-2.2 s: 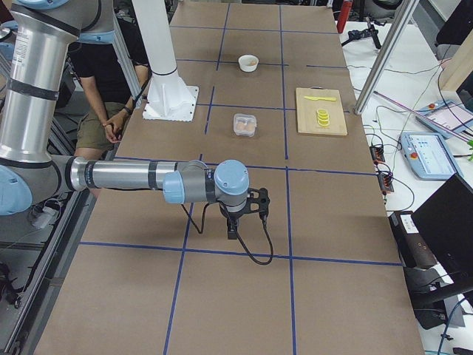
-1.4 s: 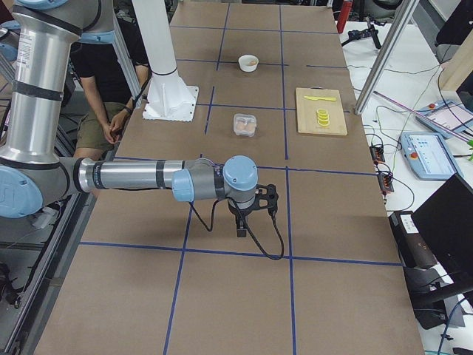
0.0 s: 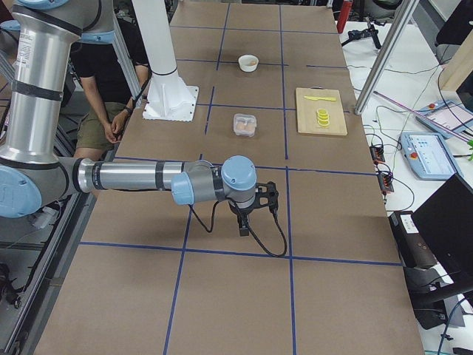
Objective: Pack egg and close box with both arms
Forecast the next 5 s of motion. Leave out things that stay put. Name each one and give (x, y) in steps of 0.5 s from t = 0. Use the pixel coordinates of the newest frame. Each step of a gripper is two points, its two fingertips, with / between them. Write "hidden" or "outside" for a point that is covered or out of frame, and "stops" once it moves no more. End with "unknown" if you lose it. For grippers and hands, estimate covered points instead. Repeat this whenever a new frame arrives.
robot's left gripper: outside/(265, 3) (267, 15)/(267, 19) (260, 31)/(264, 33) (254, 46)/(261, 48) (250, 53)/(260, 54) (248, 58)/(257, 59) (246, 61)/(255, 62) (246, 62)/(254, 64) stops

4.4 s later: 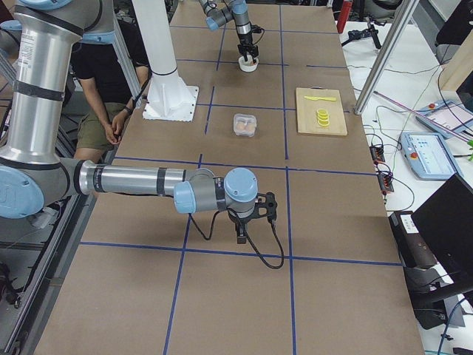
brown egg: (251, 64) (250, 63) (249, 63) (249, 62) (248, 60) (246, 58) (247, 73) (247, 93) (247, 102) (243, 111) (242, 115)
robot's left gripper: (245, 63)/(253, 65) (245, 64)/(252, 66) (246, 64)/(252, 66) (246, 64)/(251, 66) (246, 63)/(252, 64) (243, 59)/(248, 61) (241, 69)/(245, 72) (244, 92)/(246, 95) (242, 108)/(244, 112) (240, 111)/(242, 115) (240, 112)/(242, 116)

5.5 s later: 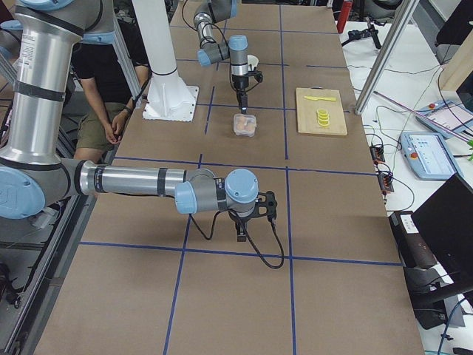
robot's left gripper: (241, 110)/(243, 115) (249, 94)/(250, 98) (260, 73)/(259, 77) (271, 60)/(269, 64) (277, 45)/(275, 50) (282, 16)/(279, 20) outside/(278, 3) outside outside stops
robot's right gripper: (239, 210)/(241, 234) (245, 194)/(246, 217) (255, 156)/(252, 175) (252, 108)/(247, 123) (252, 88)/(246, 104) (264, 111)/(259, 128) (266, 161)/(265, 182) (252, 206)/(256, 231) (247, 211)/(251, 236) (250, 213)/(253, 238) (250, 219)/(252, 245)

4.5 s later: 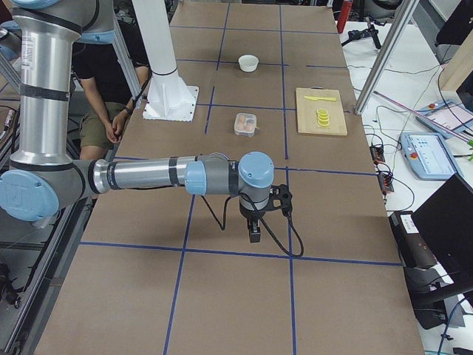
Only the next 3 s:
robot's right gripper: (250, 213)/(253, 239) (250, 219)/(252, 245) (250, 226)/(251, 252) (252, 231)/(254, 257) stops

